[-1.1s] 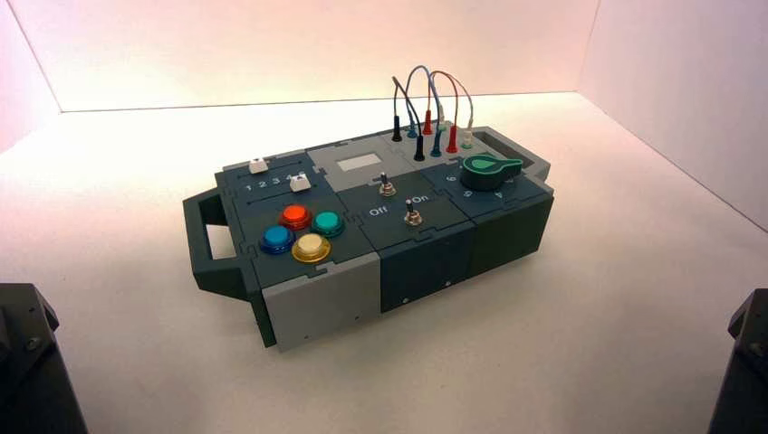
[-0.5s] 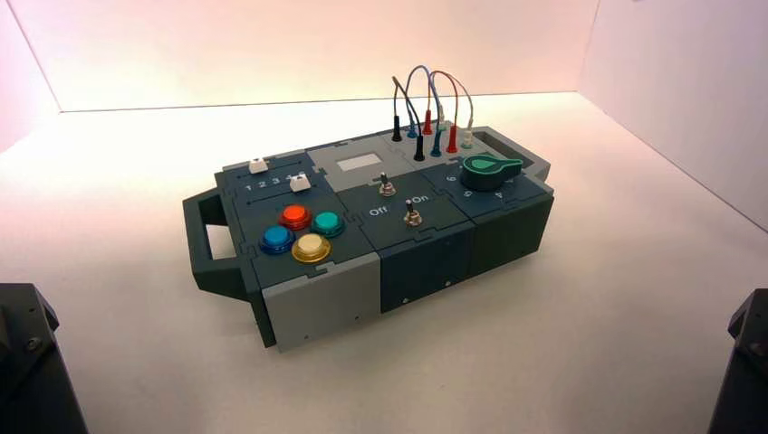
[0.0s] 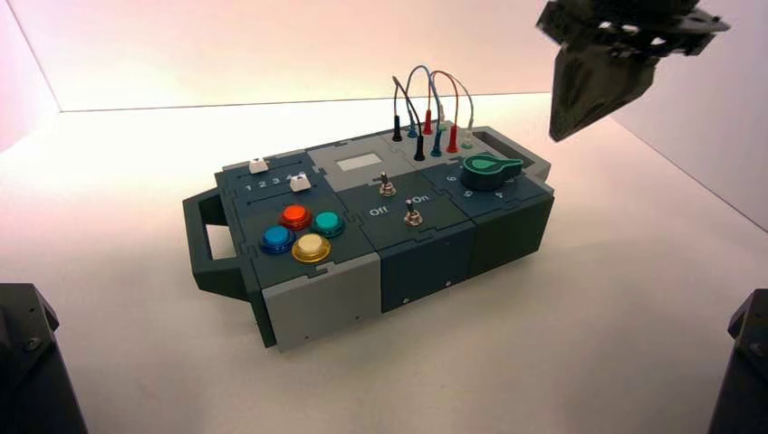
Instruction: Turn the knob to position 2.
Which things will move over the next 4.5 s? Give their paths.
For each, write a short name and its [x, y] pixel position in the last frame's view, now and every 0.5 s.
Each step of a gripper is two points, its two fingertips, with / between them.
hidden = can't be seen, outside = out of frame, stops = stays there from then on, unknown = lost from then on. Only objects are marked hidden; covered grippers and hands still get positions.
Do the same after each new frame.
robot's left gripper: outside [99, 19]/[99, 19] [113, 33]/[113, 33] stops
robot's right gripper: [565, 135]/[565, 135] [560, 157]/[560, 157] [545, 177]/[546, 177] [526, 179]/[527, 179] [523, 176]/[524, 176] [515, 171]/[516, 171] [515, 165]/[516, 165] [515, 161]/[516, 161] stops

